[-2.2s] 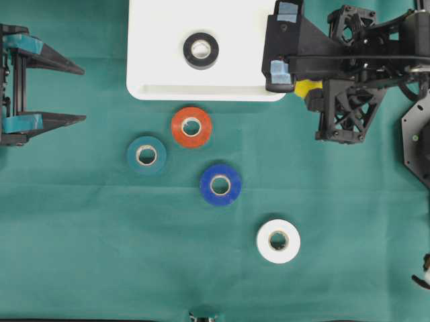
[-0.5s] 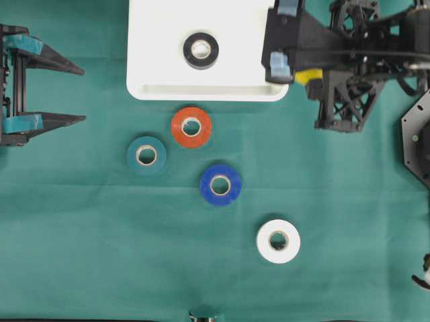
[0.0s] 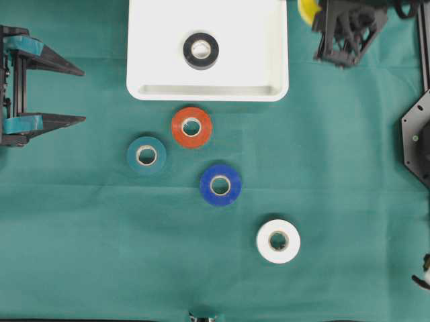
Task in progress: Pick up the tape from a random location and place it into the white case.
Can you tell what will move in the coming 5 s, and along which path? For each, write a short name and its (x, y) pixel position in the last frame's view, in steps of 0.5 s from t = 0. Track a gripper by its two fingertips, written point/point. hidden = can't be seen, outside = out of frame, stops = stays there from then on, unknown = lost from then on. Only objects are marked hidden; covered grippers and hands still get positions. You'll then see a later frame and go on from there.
yellow tape roll: (320, 6) (320, 0) hidden hidden hidden hidden (243, 2) (243, 8) (243, 14) (243, 20) (244, 22)
robot's right gripper: (313, 26)/(321, 7) (314, 7)/outside (272, 1)/outside outside outside outside (236, 20)/(241, 4) (235, 29)/(241, 15) (232, 38)/(238, 25) (232, 40)/(239, 23) (225, 41)/(242, 4)

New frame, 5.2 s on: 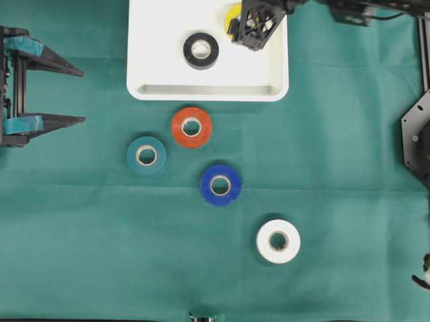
robot's left gripper: (83, 72)/(83, 123) (83, 71)/(83, 122) (82, 69)/(83, 120) (82, 69)/(83, 120) (82, 69)/(83, 120) (82, 69)/(83, 120) (81, 68)/(82, 119) (81, 68)/(81, 119) (81, 68)/(81, 119) (83, 109)/(73, 160) (95, 117)/(84, 168)
robot's right gripper: (228, 29)/outside outside outside outside outside (237, 68)/(249, 15) (292, 78)/(304, 24) (327, 108)/(335, 61) (319, 120)/(325, 76) stops

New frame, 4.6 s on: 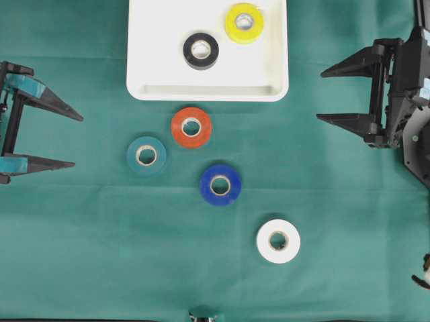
robot's left gripper: (83, 116)/(71, 167) (104, 112)/(95, 163) (165, 114)/(159, 165) (207, 107)/(201, 159) (207, 107)/(201, 158) (206, 109)/(200, 158) (204, 107)/(198, 156) (204, 107)/(198, 156) (202, 115)/(197, 160) (196, 121)/(191, 162) (195, 126)/(191, 166)

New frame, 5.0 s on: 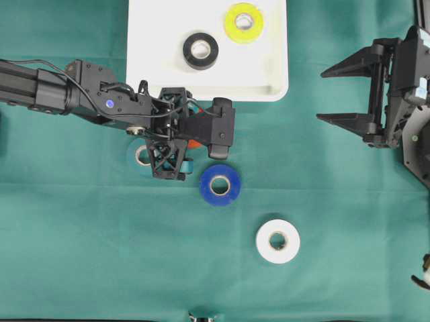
red tape roll: (191, 127) (191, 132) (190, 134) (186, 132) (176, 125) (167, 111) (165, 103) (168, 100) (169, 83) (173, 31) (175, 8)
robot's left gripper: (195, 126)/(191, 166) (193, 132)/(190, 161) (190, 143)/(189, 153) (188, 144)/(187, 154) (181, 132)/(179, 143) (176, 120)/(174, 133) (165, 112)/(163, 126) (165, 112)/(163, 127) (169, 97)/(168, 111) (176, 28)/(176, 42) (174, 15)/(174, 29)

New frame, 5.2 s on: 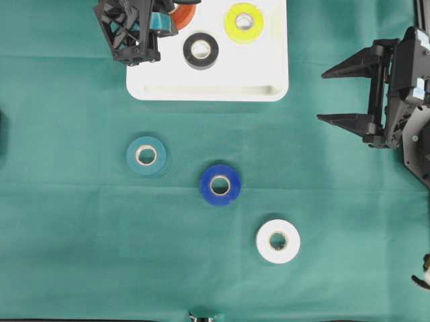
red tape roll: (175, 9) (176, 25) (170, 40) (166, 42) (165, 45) stops
robot's left gripper: (173, 15)/(174, 29) (176, 32)/(177, 45) (174, 46)/(175, 57) (169, 50)/(170, 60) (167, 46)/(170, 65) (166, 35)/(172, 76) (162, 11)/(167, 57) outside/(166, 36) (168, 24)/(166, 77) (171, 68)/(164, 121) (158, 64)/(151, 119)

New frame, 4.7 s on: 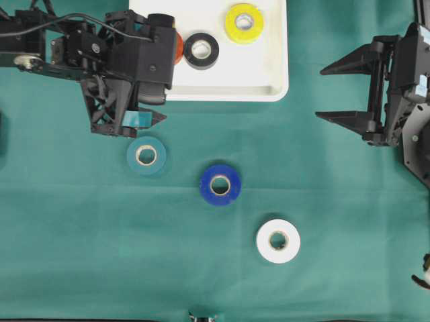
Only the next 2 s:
robot's left gripper: (169, 68)/(162, 121) (145, 62)/(139, 118) (111, 56)/(108, 115) (107, 63)/(106, 119) (110, 66)/(109, 122)

